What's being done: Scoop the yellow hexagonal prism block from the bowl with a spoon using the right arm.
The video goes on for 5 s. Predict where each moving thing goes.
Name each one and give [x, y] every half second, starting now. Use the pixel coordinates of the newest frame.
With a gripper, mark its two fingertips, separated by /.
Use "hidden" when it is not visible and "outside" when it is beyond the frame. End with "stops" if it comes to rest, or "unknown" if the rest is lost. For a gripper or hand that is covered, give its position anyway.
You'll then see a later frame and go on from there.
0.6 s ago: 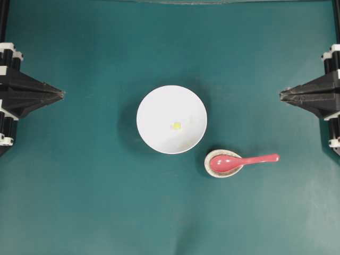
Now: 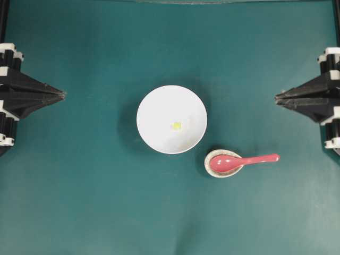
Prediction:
red spoon: [241, 161] [241, 161] [241, 161] [241, 161] [241, 161] [241, 161] [240, 161] [234, 157] [223, 143] [211, 122] [204, 115]
right black gripper: [275, 97]/[275, 101] [261, 115]/[262, 127] [251, 133]/[253, 151] [253, 147]/[256, 164] [253, 152]/[254, 168] [251, 151]/[253, 166] [250, 154]/[251, 164] [246, 152]/[247, 161] [237, 136]/[238, 145] [226, 114]/[225, 122] [214, 108]/[214, 114]

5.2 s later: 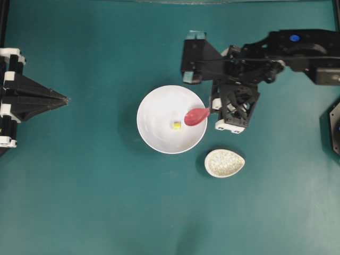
red spoon: [203, 113] [202, 115] [198, 118] [192, 119] [184, 118] [175, 116] [170, 115] [165, 113] [165, 110] [165, 100] [177, 83]
yellow hexagonal block: [177, 126] [177, 126] [175, 126] [171, 126] [162, 124] [151, 122] [148, 120] [143, 117] [143, 114] [143, 104] [160, 83]
right black gripper: [211, 107]/[211, 113] [208, 109]/[208, 115] [204, 112]/[204, 118] [198, 113]/[199, 119] [190, 113]/[191, 119] [180, 111]/[180, 117] [175, 110]/[176, 116] [170, 107]/[171, 114] [172, 104]/[173, 111] [177, 93]/[177, 102] [196, 76]/[195, 86]

